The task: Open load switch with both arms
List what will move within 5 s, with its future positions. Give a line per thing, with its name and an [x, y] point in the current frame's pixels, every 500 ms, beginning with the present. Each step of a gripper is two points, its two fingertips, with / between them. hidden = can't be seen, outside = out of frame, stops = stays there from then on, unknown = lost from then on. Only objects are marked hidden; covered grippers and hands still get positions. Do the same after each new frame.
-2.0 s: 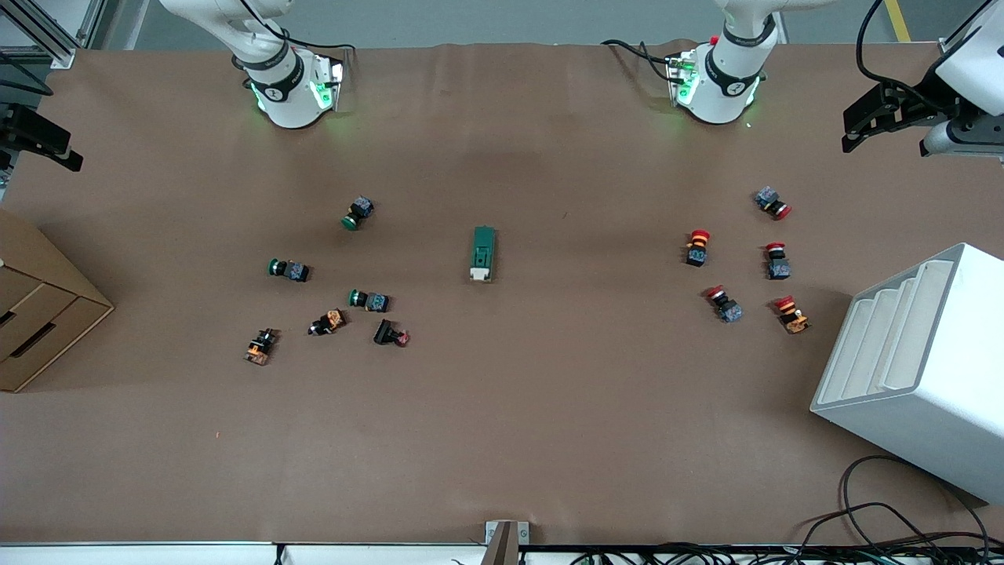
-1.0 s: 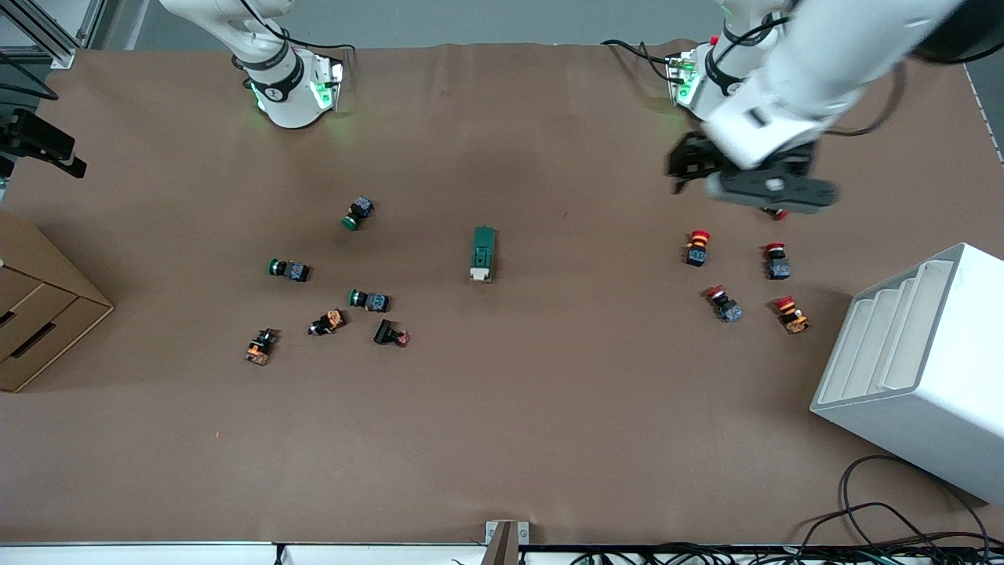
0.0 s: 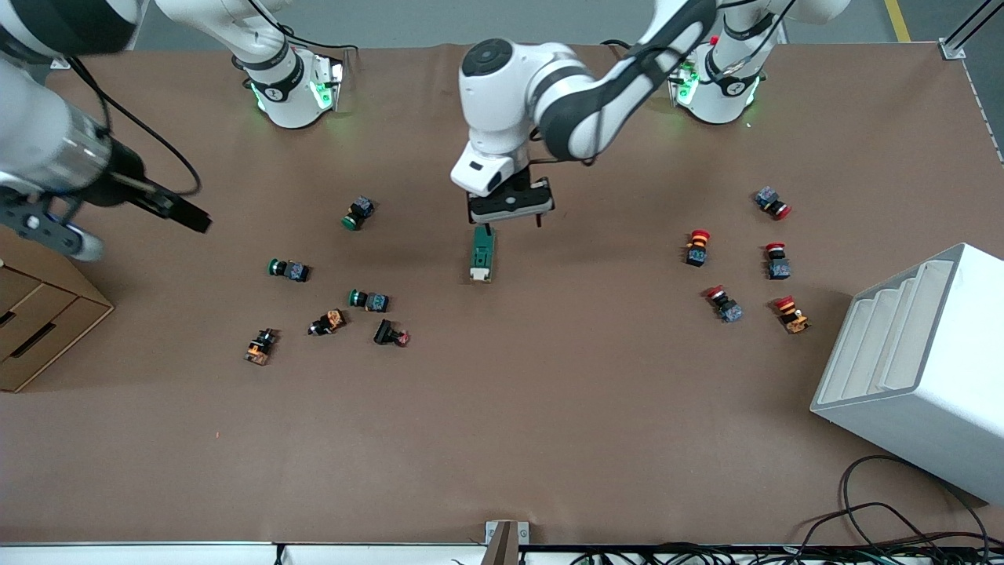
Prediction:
robot's left gripper: [490, 232]/[536, 224] [464, 227]/[504, 220] [468, 215]/[506, 210] [468, 215]/[505, 212] [469, 220]/[507, 220] stops
robot's right gripper: [154, 200]/[206, 225] [249, 227]/[287, 264] [339, 239]/[366, 282] [420, 249]/[434, 293] [464, 248]/[472, 290] [469, 249]/[475, 289] [474, 237]/[481, 277] [475, 218]/[484, 257] [473, 197]/[484, 236] stops

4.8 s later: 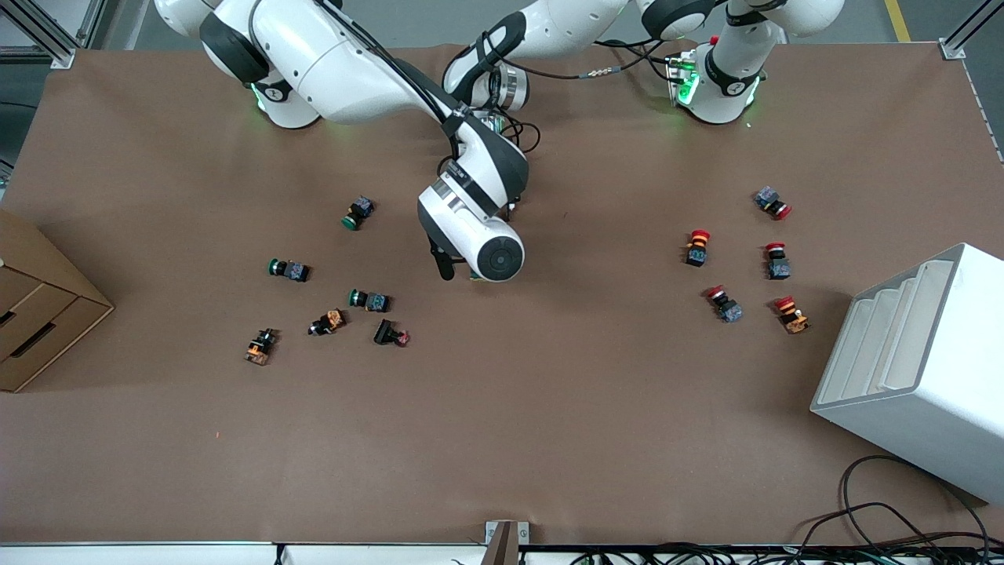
robot's left gripper: [469, 222]/[506, 221] [469, 222]/[506, 221] [468, 224]/[505, 223] [467, 224]/[505, 223] [467, 224]/[505, 223] [467, 224]/[504, 223] [465, 215]/[502, 211] [452, 210]/[490, 199] [458, 226]/[501, 210] [516, 258]/[562, 235] [615, 301]/[667, 276]
robot's right gripper: [466, 199]/[478, 237] [466, 198]/[479, 236] [468, 196]/[481, 234] [469, 196]/[482, 234] [469, 197]/[482, 234] [437, 214]/[459, 252] [322, 273]/[367, 297] [196, 317]/[250, 317] [113, 303]/[174, 300] [57, 247]/[125, 249] [46, 237]/[110, 240]

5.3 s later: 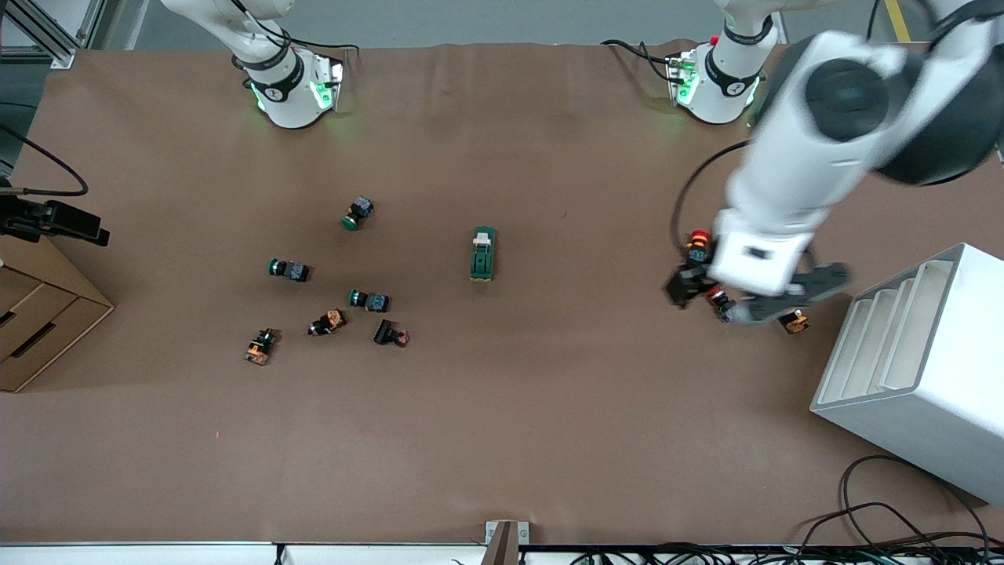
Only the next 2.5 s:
robot's left gripper: [680, 303]/[734, 280] [818, 263]/[882, 248] [898, 221]/[965, 216] [875, 196]/[943, 194] [873, 175]/[939, 172] [859, 174]/[927, 172]
robot's right gripper: [42, 237]/[106, 240] [48, 239]/[112, 238] [57, 213]/[120, 215] [61, 194]/[127, 193] [52, 173]/[117, 173] [41, 160]/[109, 160]

